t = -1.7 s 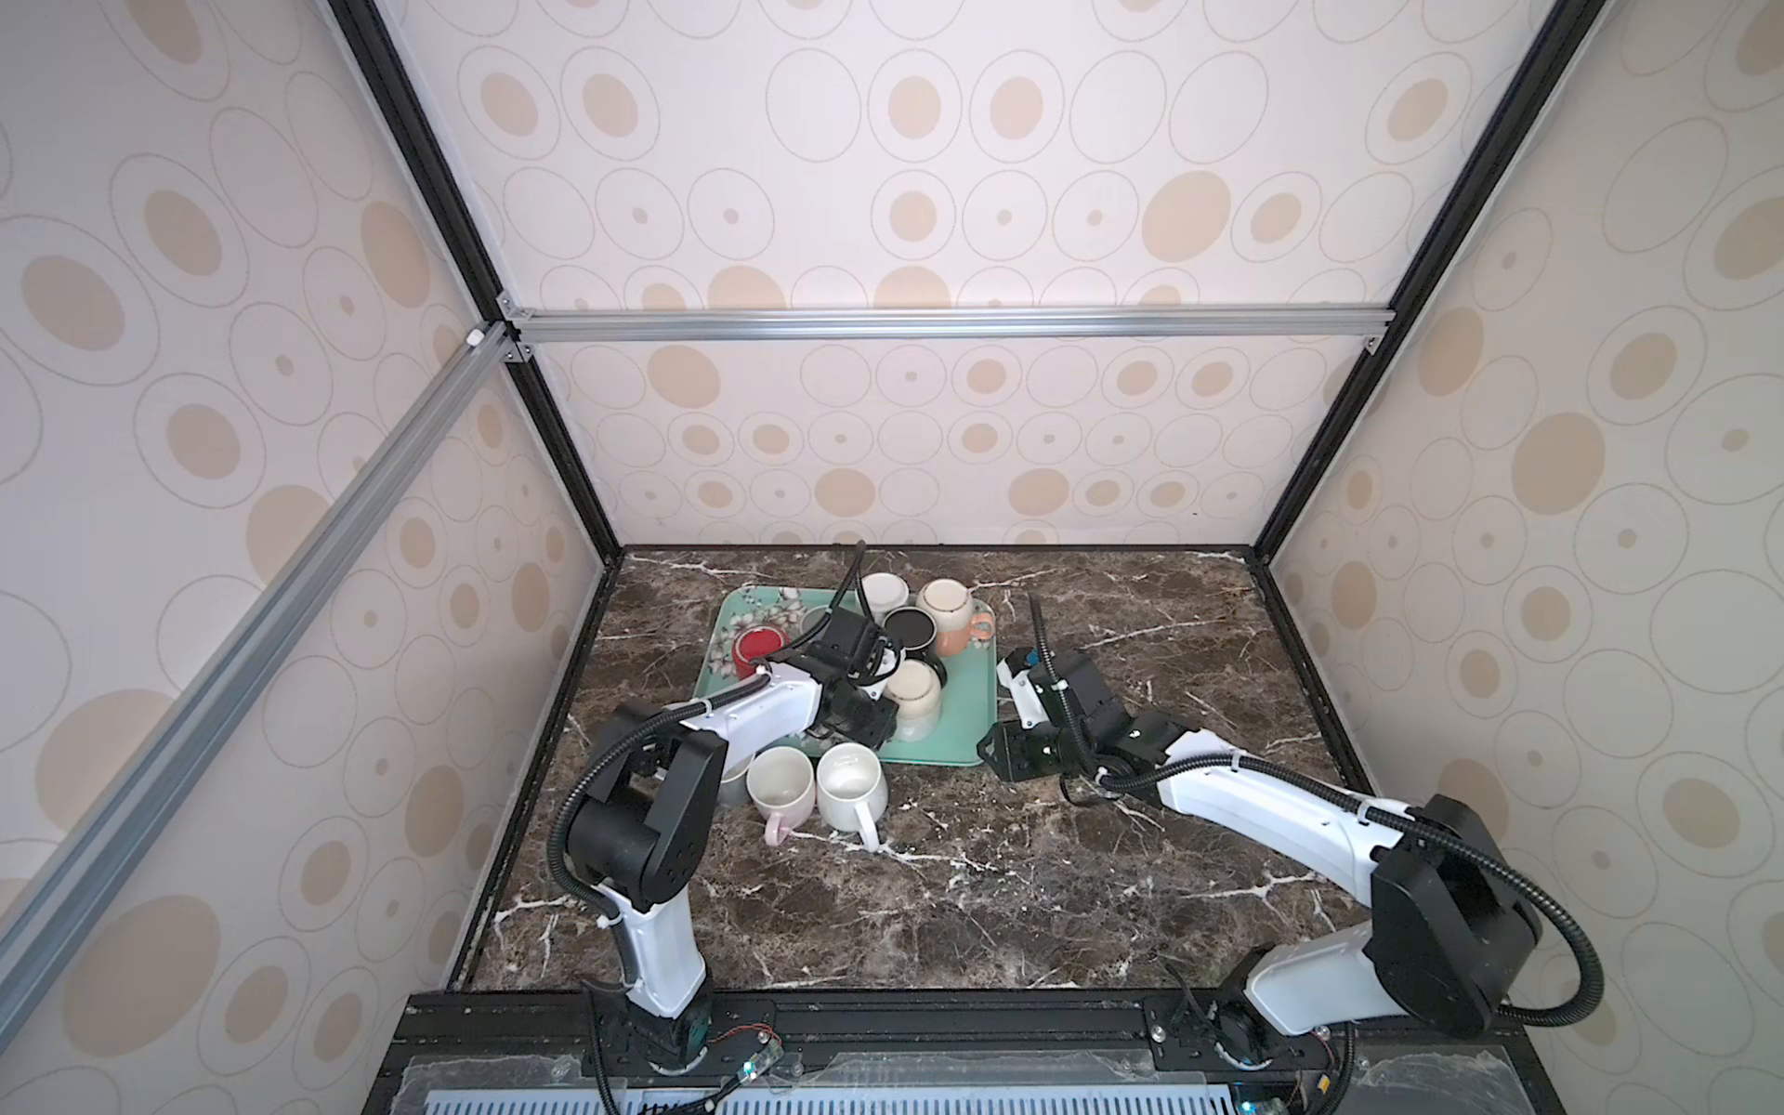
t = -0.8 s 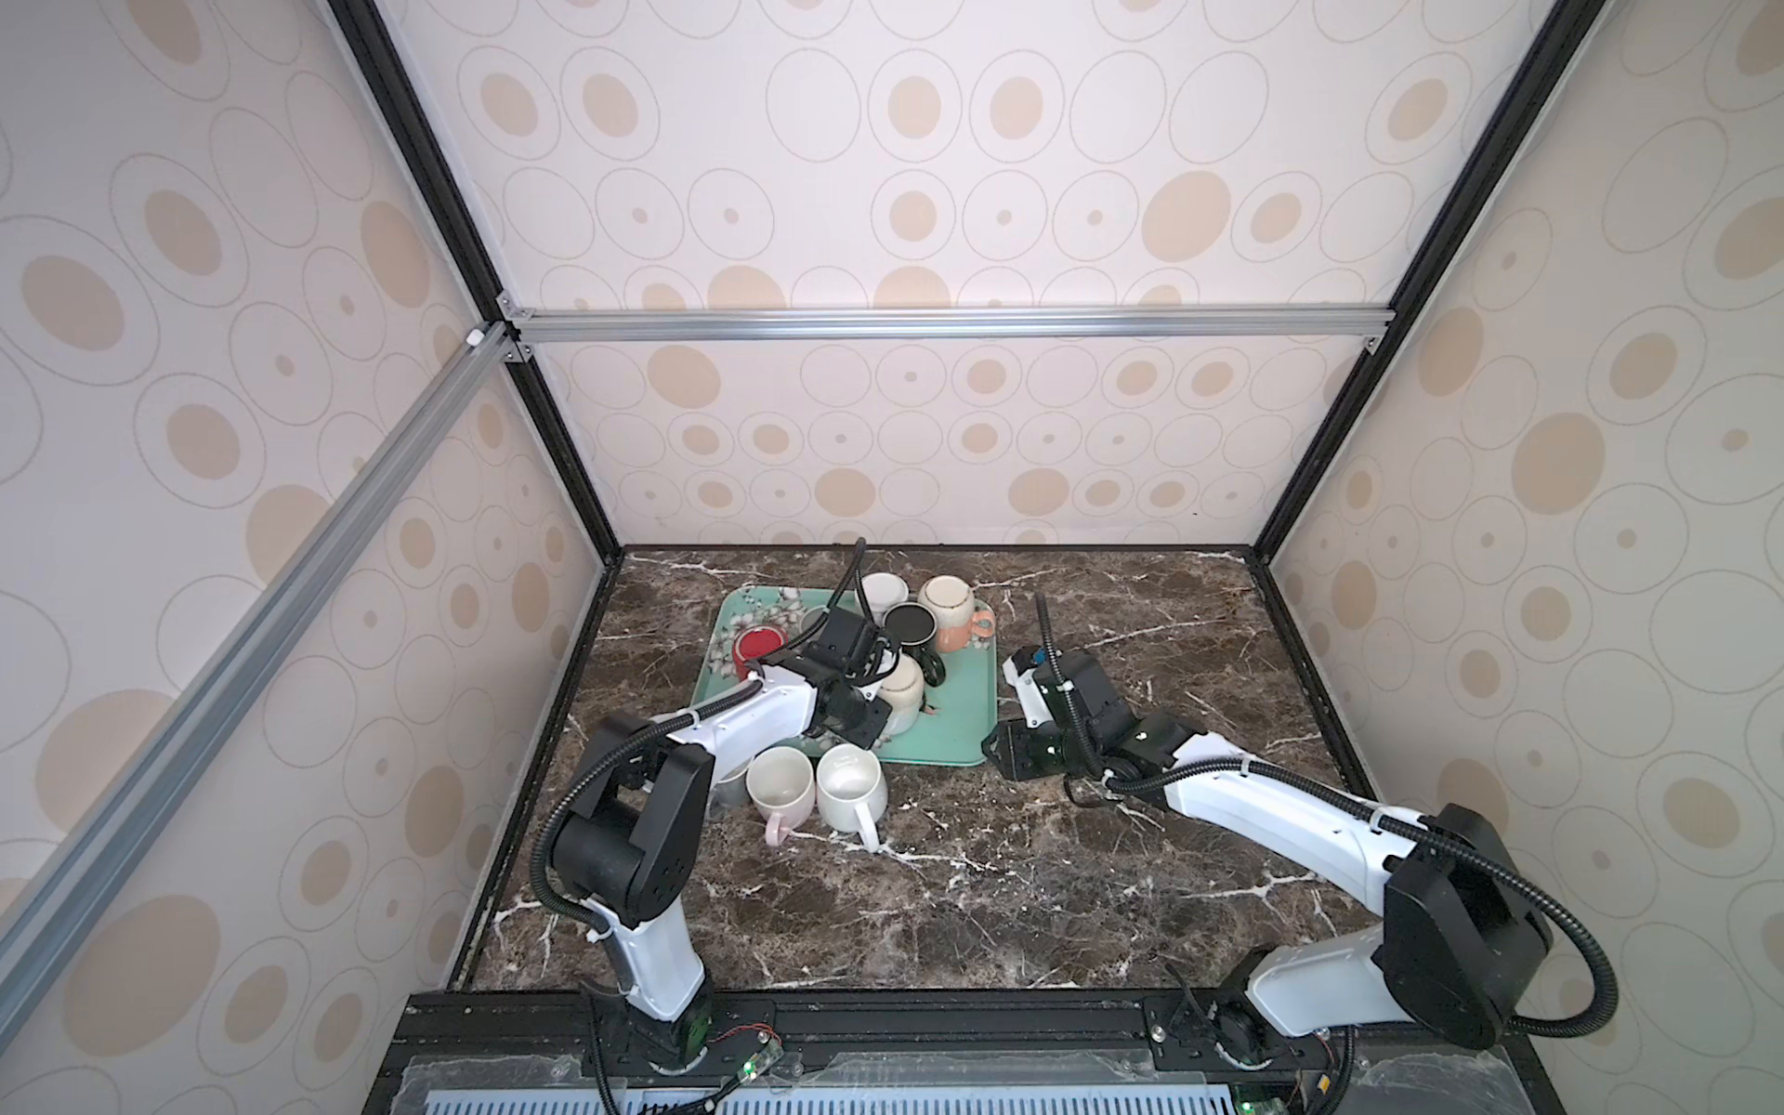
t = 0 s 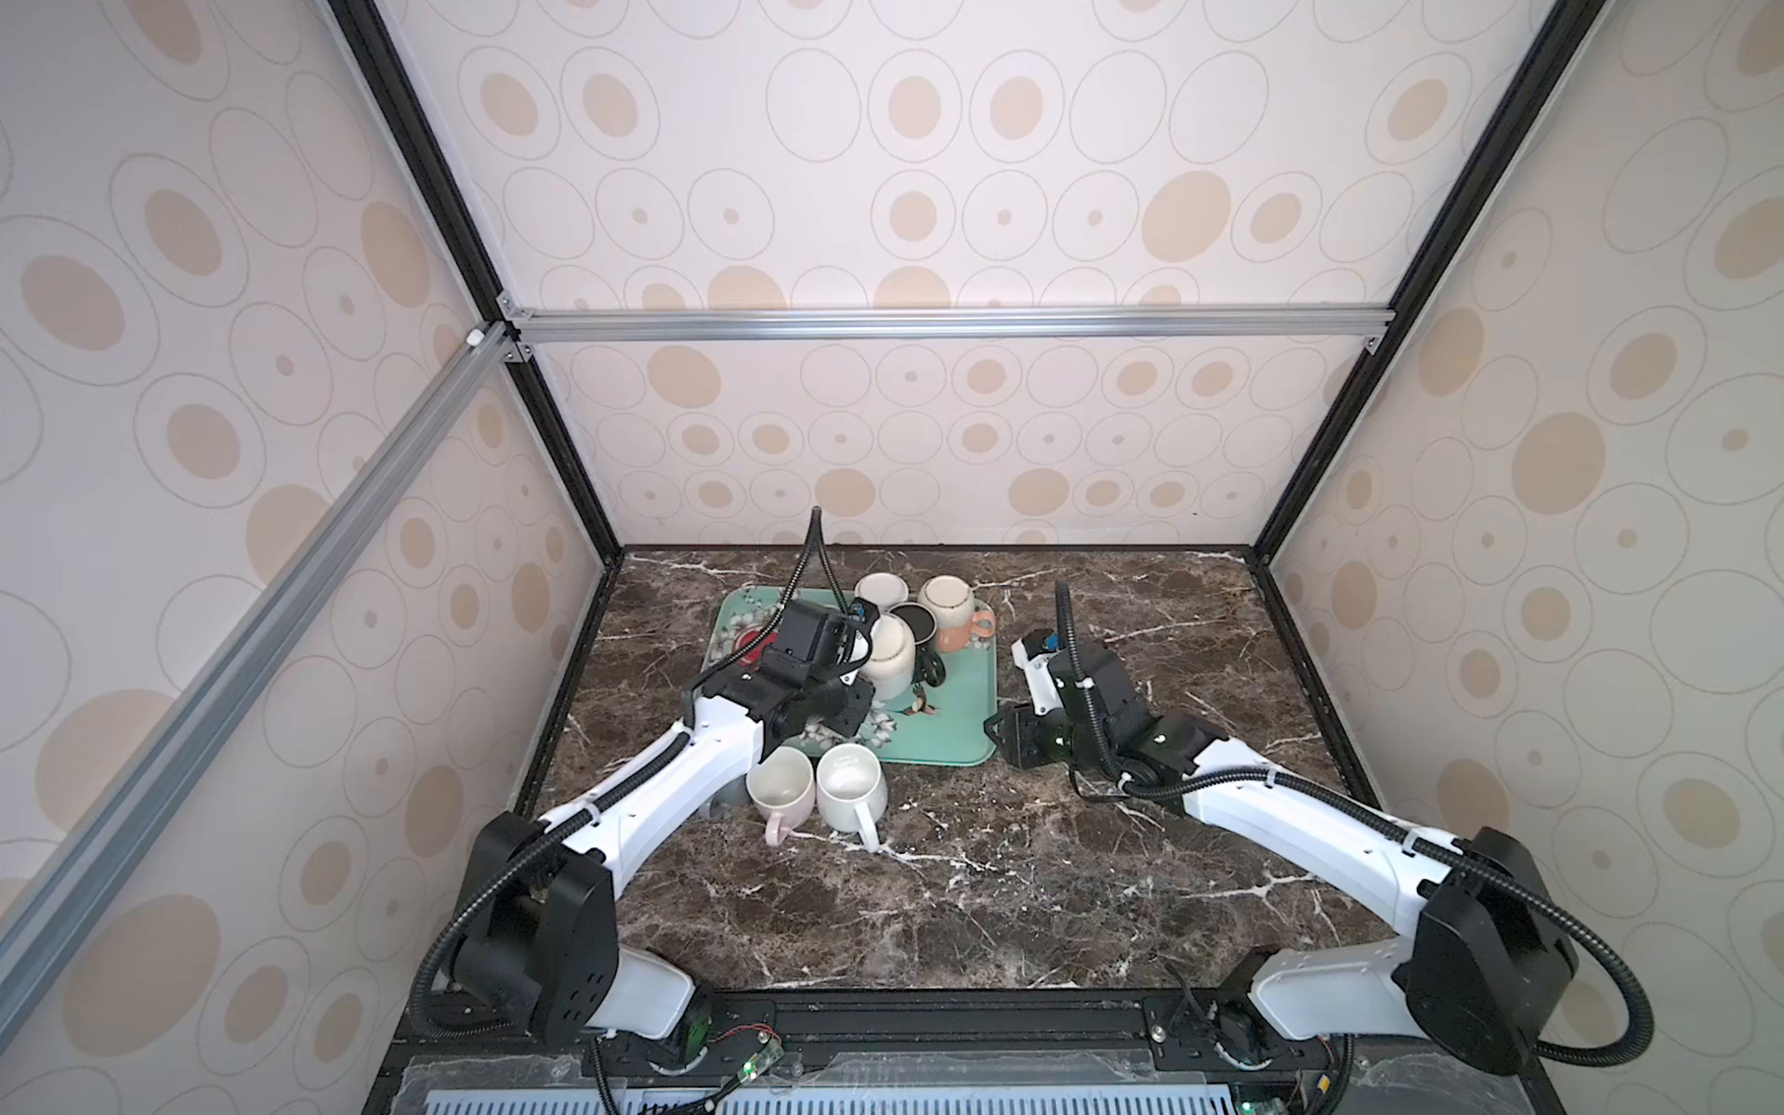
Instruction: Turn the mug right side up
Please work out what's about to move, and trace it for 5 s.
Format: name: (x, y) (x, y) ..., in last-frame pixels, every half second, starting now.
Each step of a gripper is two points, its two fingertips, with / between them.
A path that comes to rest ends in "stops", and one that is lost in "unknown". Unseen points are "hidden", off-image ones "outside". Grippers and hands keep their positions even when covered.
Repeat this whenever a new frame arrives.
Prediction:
white mug: (886, 658) (909, 616) (926, 593) (938, 590) (940, 591) (935, 601) (949, 612) (969, 657) (976, 728) (968, 783) (949, 791)
robot's left gripper: (854, 686)/(865, 692) (883, 651)/(894, 655) (913, 637)/(922, 642) (927, 635)/(933, 641) (930, 639)/(936, 645) (930, 646)/(936, 651) (924, 655)/(933, 664) (892, 637)/(914, 653) (823, 639)/(856, 648) (798, 639)/(835, 646) (794, 648)/(831, 656)
robot's right gripper: (984, 722)/(1007, 718) (994, 659)/(1019, 653) (988, 616)/(996, 610) (984, 607)/(985, 602) (976, 601)/(972, 599) (968, 612)/(967, 611) (967, 628)/(966, 627) (976, 654)/(977, 654) (958, 736)/(961, 735) (943, 787)/(946, 786) (919, 790)/(922, 788)

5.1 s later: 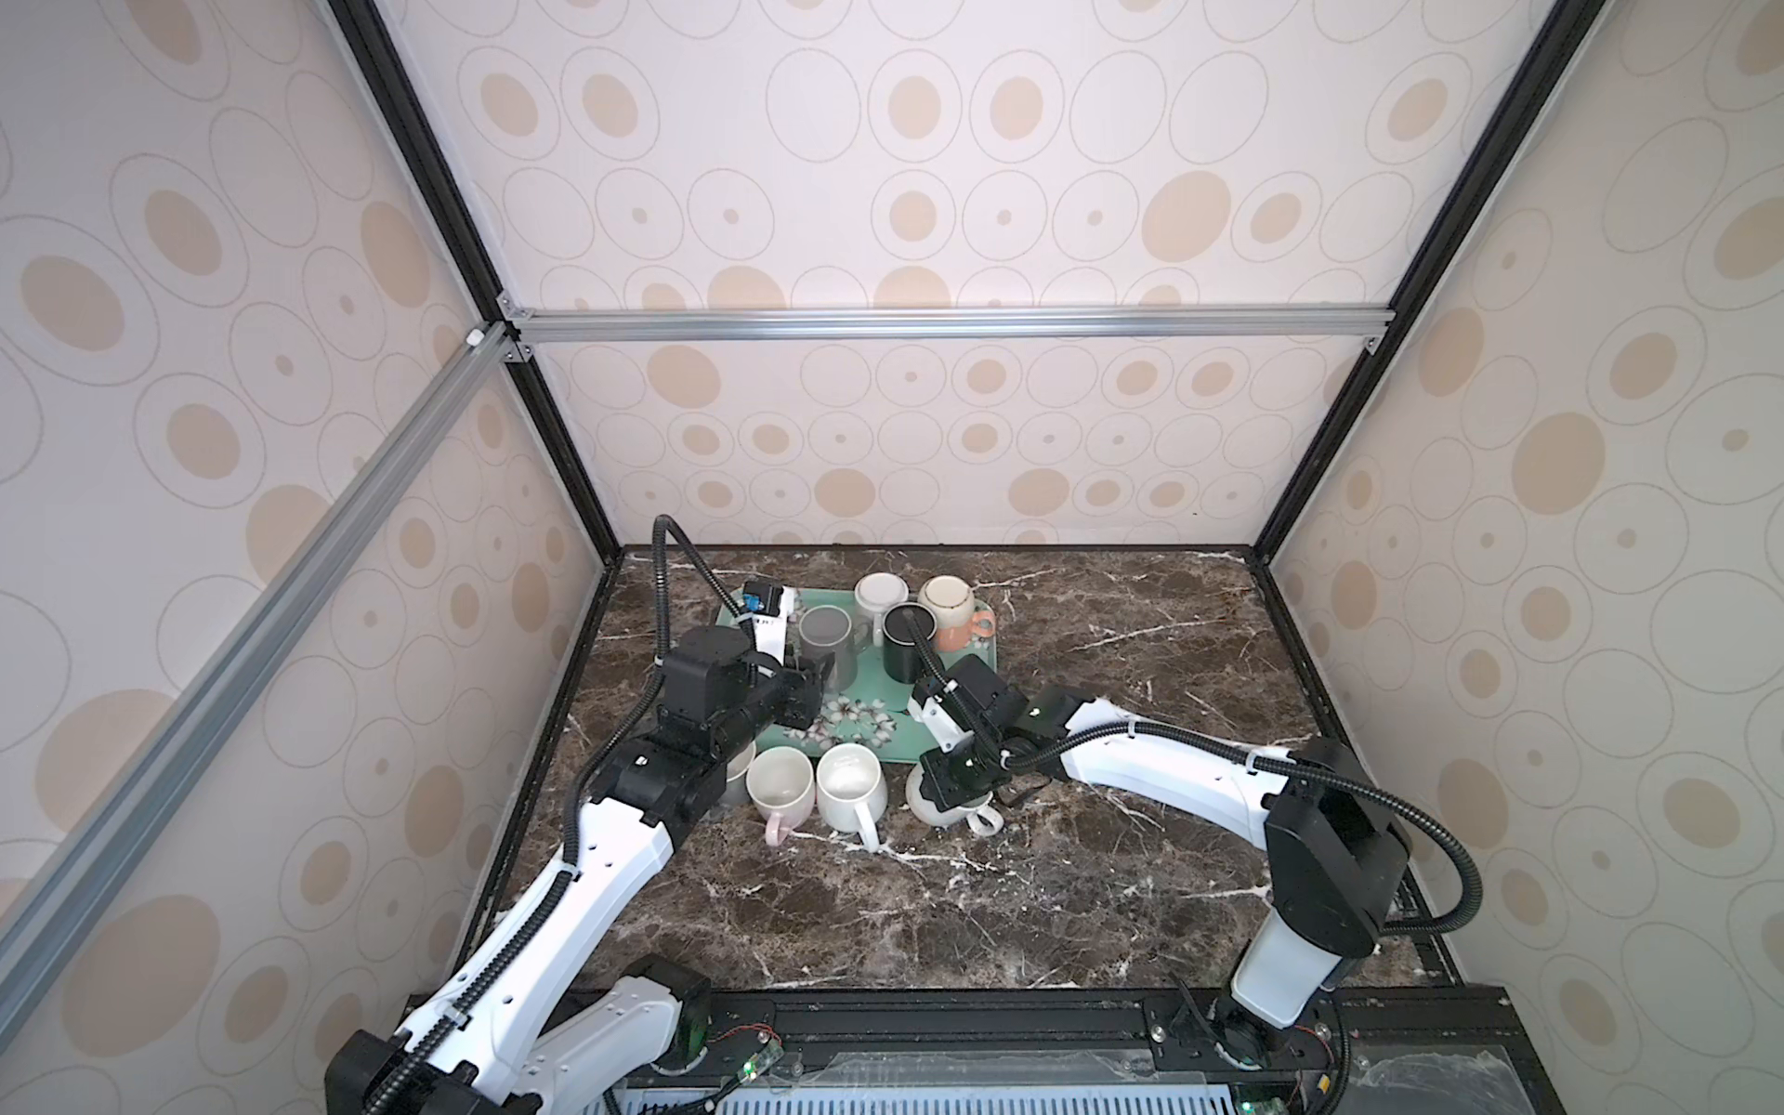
robot's left gripper: (794, 649)/(831, 657) (793, 649)/(831, 657) (793, 649)/(831, 657) (793, 651)/(832, 659) (793, 651)/(832, 659) (789, 644)/(834, 650) (752, 673)/(797, 669) (746, 687)/(789, 680) (747, 691)/(786, 682) (752, 691)/(774, 687) (750, 697)/(758, 696)
robot's right gripper: (916, 790)/(920, 789) (906, 783)/(909, 782) (902, 783)/(905, 781) (886, 782)/(903, 775) (885, 768)/(904, 760) (903, 733)/(926, 722) (946, 726)/(971, 717) (953, 722)/(977, 714) stops

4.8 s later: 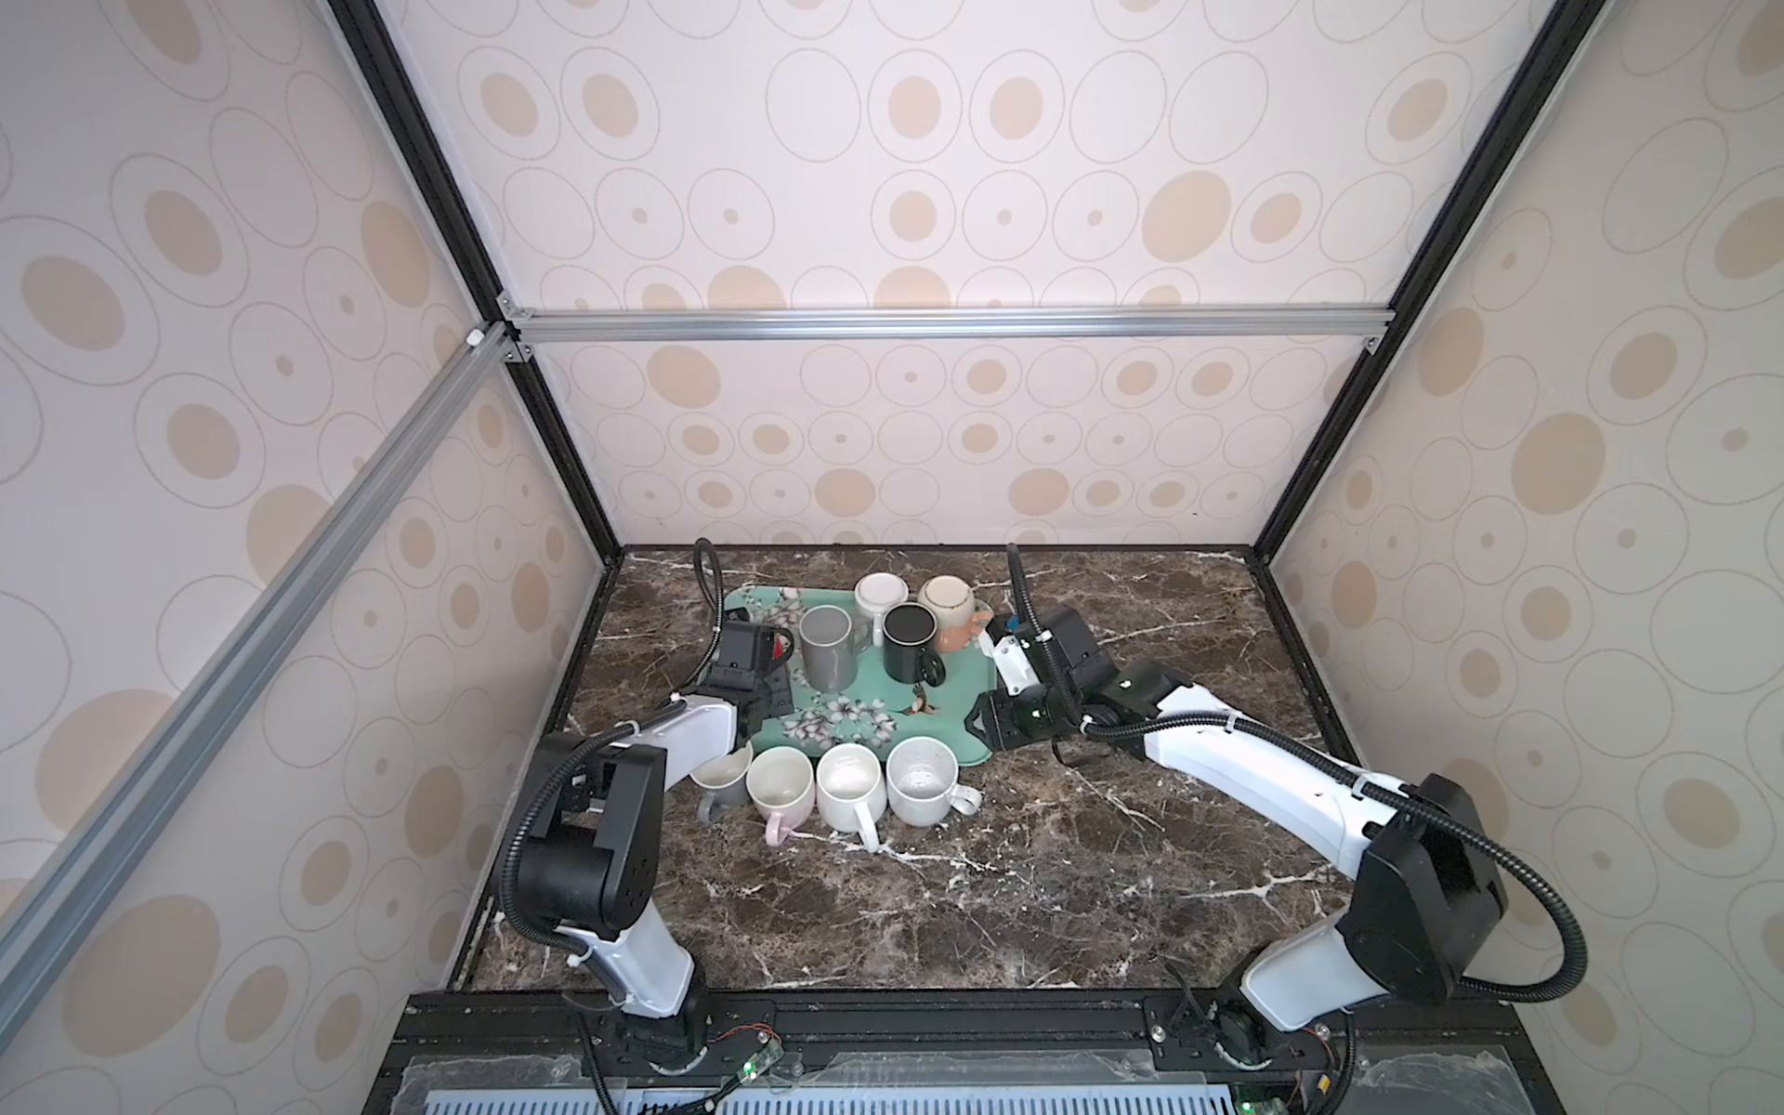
red mug: (758, 655) (756, 646) (761, 631) (797, 610) (888, 619) (943, 623) (975, 626) (988, 630) (996, 634) (1047, 633) (1092, 630)
robot's left gripper: (755, 688)/(763, 686) (747, 692)/(755, 691) (743, 664)/(752, 663) (780, 635)/(789, 635) (875, 656)/(882, 657) (936, 662)/(942, 664) (956, 663)/(960, 666) (968, 668)/(971, 671) (970, 672)/(975, 675) (944, 647)/(962, 661) (902, 656)/(928, 670)
robot's right gripper: (963, 721)/(987, 715) (962, 726)/(986, 721) (963, 719)/(986, 714) (976, 705)/(997, 703) (990, 687)/(1008, 687) (1007, 660)/(1018, 659) (1009, 648)/(1012, 647) (1002, 628)/(997, 630) (994, 635)/(993, 635) (1038, 622)/(1041, 623) (1064, 632)/(1069, 632)

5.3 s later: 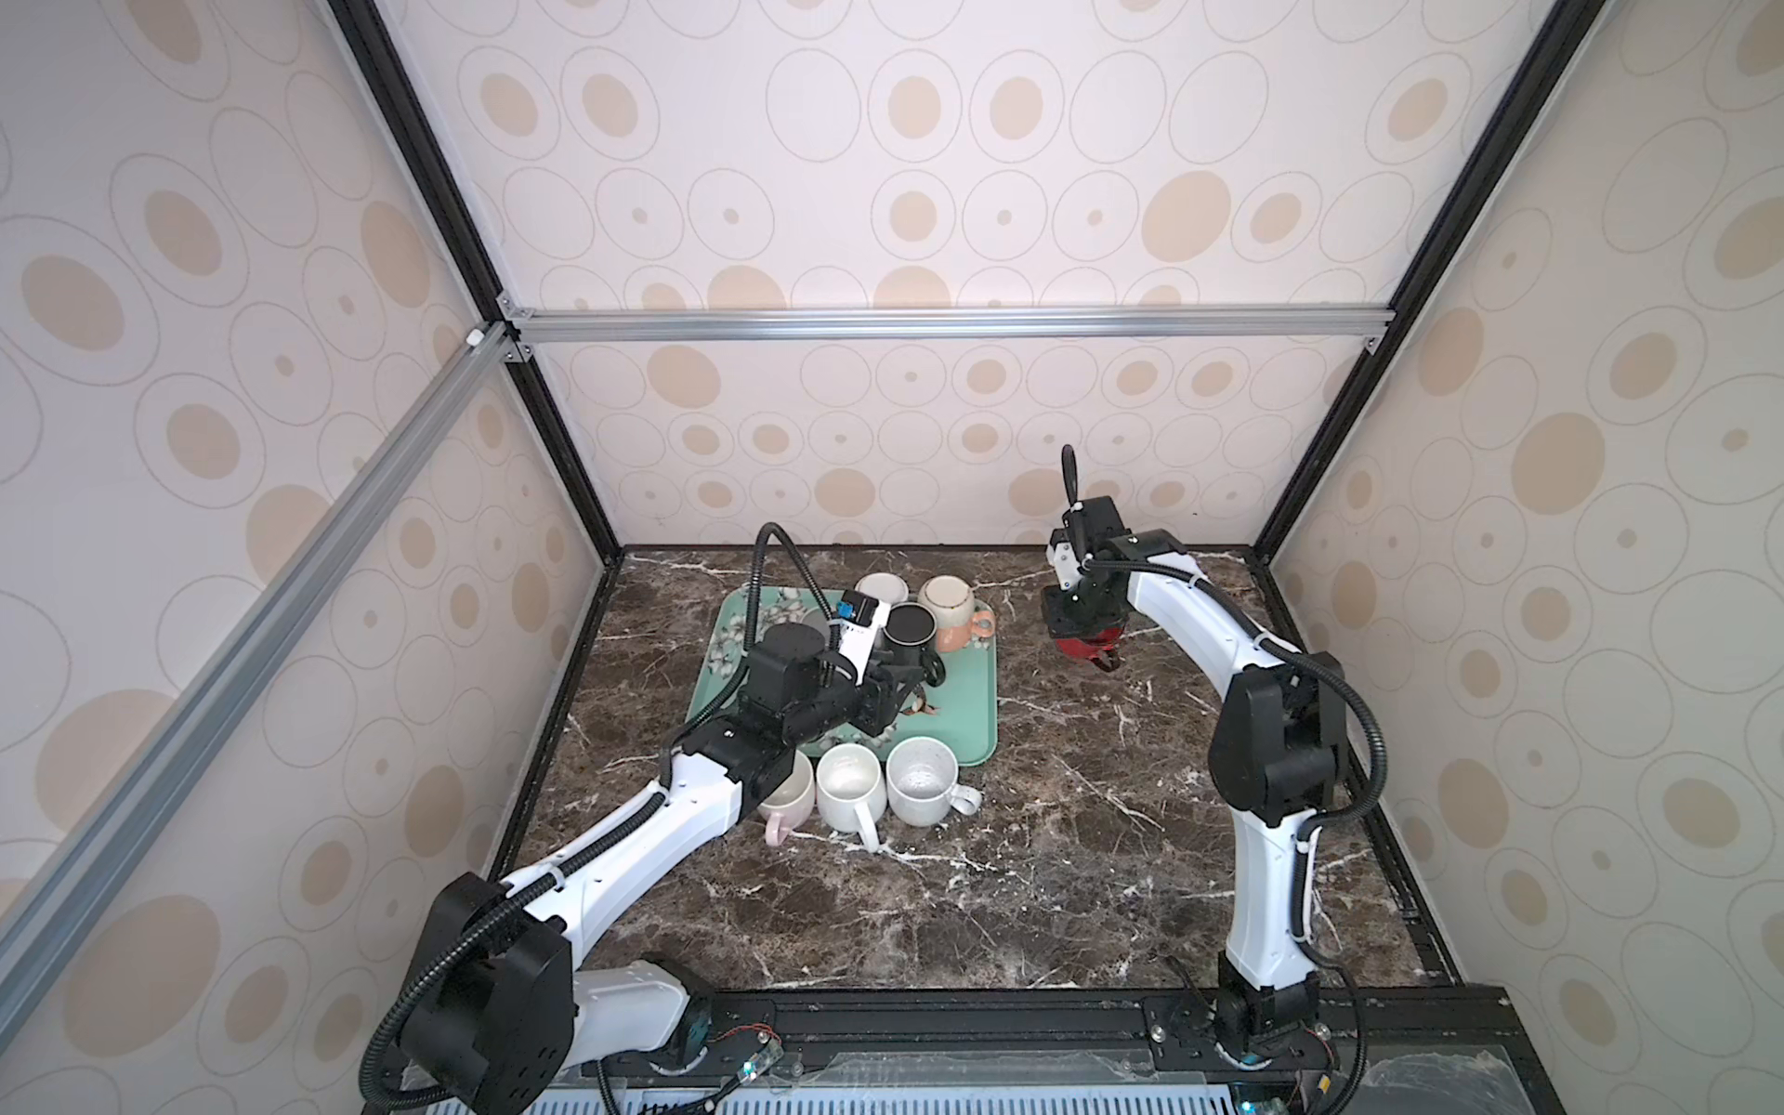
robot's left gripper: (894, 659)/(921, 673) (892, 670)/(918, 683) (887, 675)/(914, 687) (881, 670)/(910, 682) (890, 672)/(920, 678) (900, 676)/(937, 676) (921, 668)/(961, 668) (913, 669)/(949, 669) (900, 682)/(909, 682) stops
robot's right gripper: (1052, 623)/(1057, 623) (1045, 632)/(1050, 632) (1038, 632)/(1051, 631) (1039, 618)/(1062, 616) (1062, 678)/(1088, 675) (1051, 756)/(1076, 754) stops

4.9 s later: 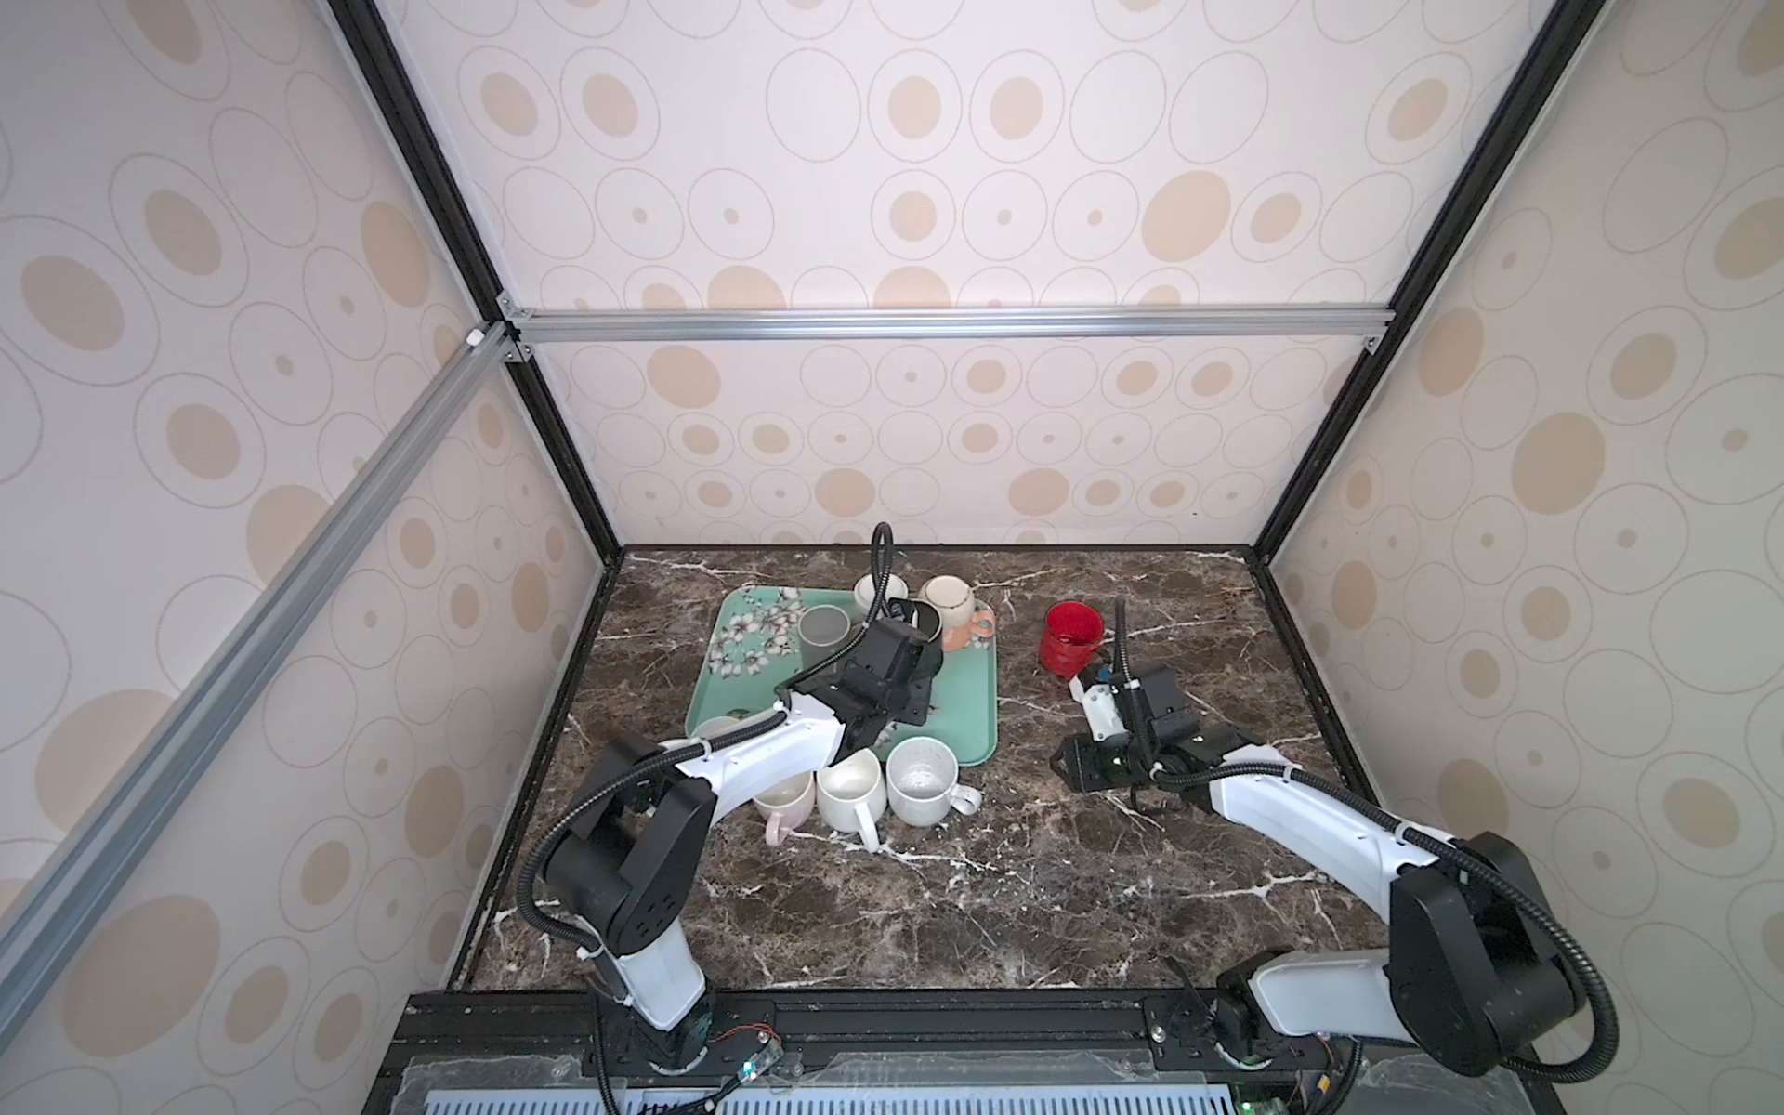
black mug: (911, 638) (894, 604) (845, 589) (862, 603) (856, 636) (850, 618) (861, 566) (859, 555) (859, 557) (877, 571) (954, 577)
robot's left gripper: (900, 676)/(911, 678) (887, 659)/(898, 661) (822, 629)/(833, 629) (860, 653)/(867, 652) (890, 659)/(893, 659) (896, 639)/(898, 639) (898, 569)/(899, 571) (899, 559)/(900, 561) (896, 565)/(897, 567) (890, 580)/(890, 582) (874, 601)/(887, 615)
robot's right gripper: (1049, 760)/(1074, 757) (1041, 744)/(1065, 743) (989, 687)/(1001, 688) (978, 649)/(978, 652) (968, 632)/(967, 639) (964, 633)/(963, 645) (946, 592)/(939, 612) (909, 569)/(899, 591) (895, 551)/(880, 572) (898, 559)/(895, 563) (961, 549)/(960, 552)

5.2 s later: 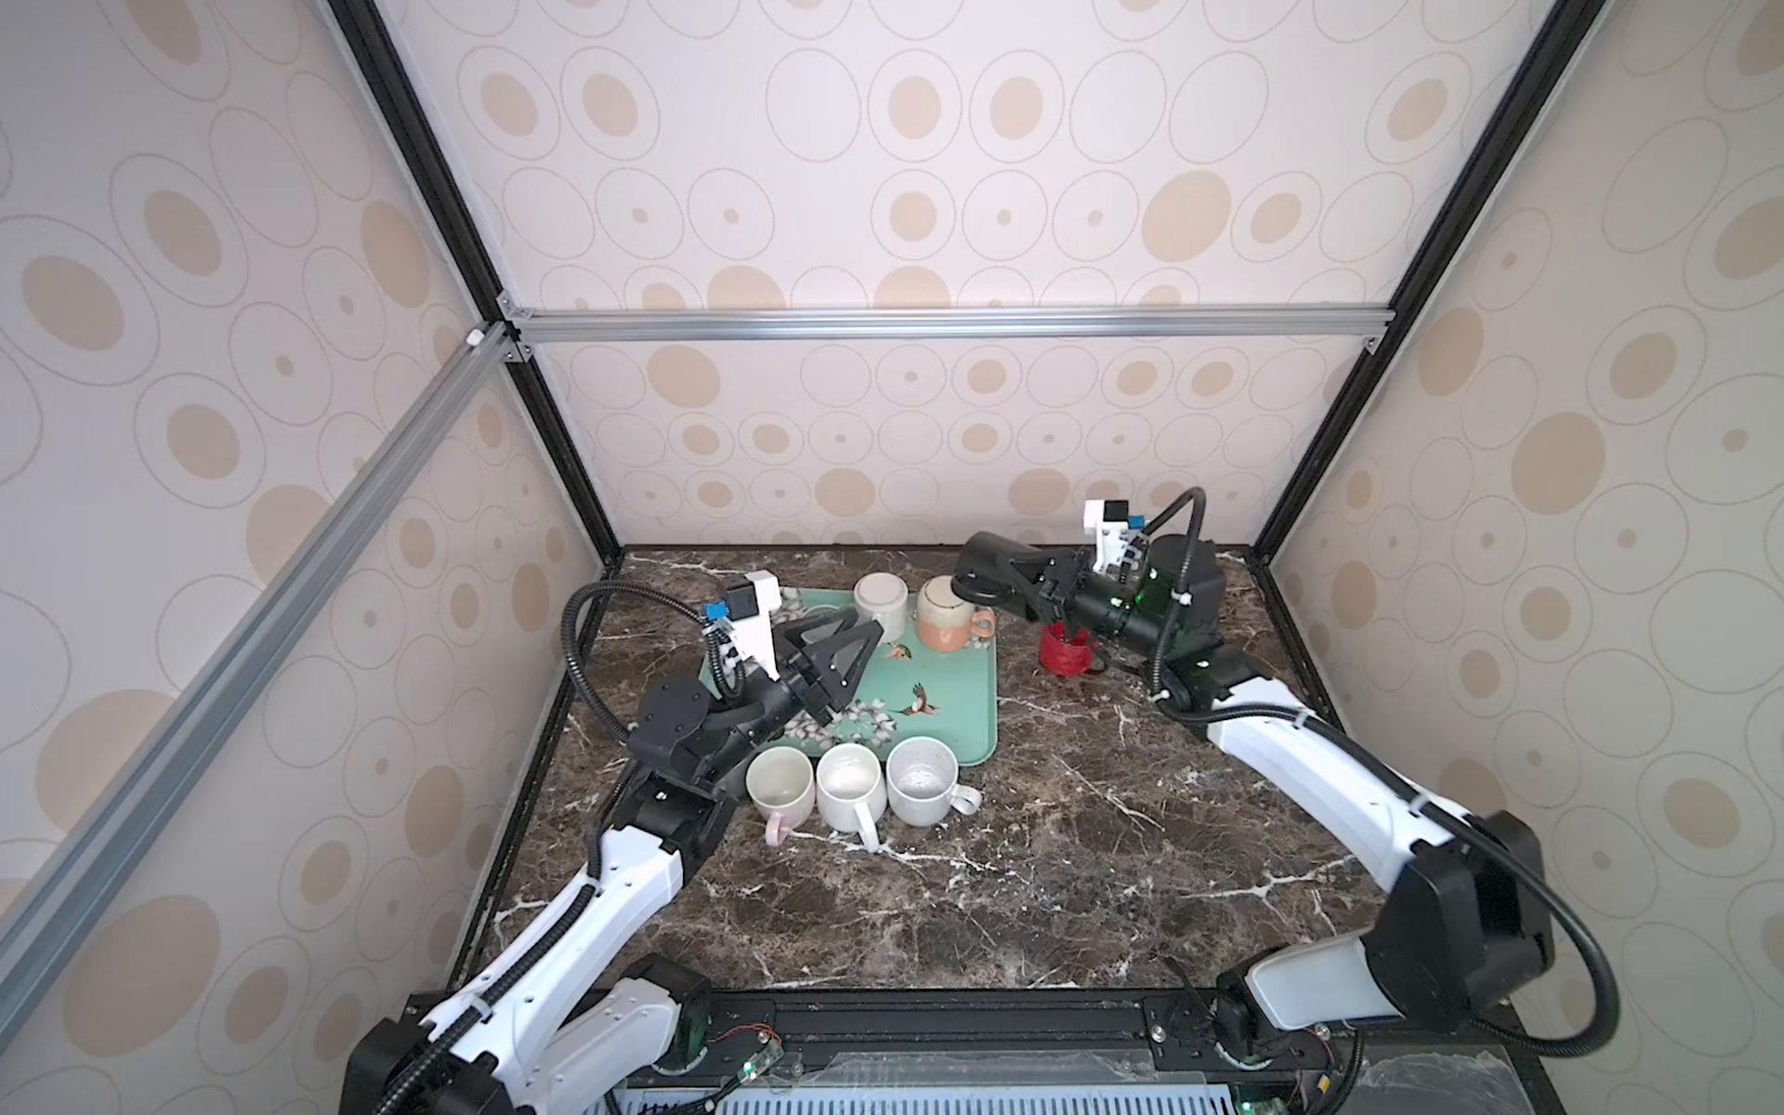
black mug: (1001, 577) (1073, 677) stops
robot's left gripper: (858, 613)/(881, 627) (847, 641)/(877, 651) (836, 655)/(869, 665) (826, 649)/(865, 656) (789, 635)/(834, 636) (827, 561)/(866, 564) (846, 598)/(875, 606) (865, 619)/(890, 633) (855, 591)/(888, 606) (852, 621)/(882, 637) (862, 651)/(890, 671)
robot's right gripper: (1001, 560)/(1002, 562) (1047, 679)/(1052, 678) (1036, 690)/(1041, 689) (1042, 689)/(1047, 687) (1041, 675)/(1056, 670) (1053, 670)/(1071, 664) (1044, 697)/(1062, 691) (1026, 692)/(1044, 688) stops

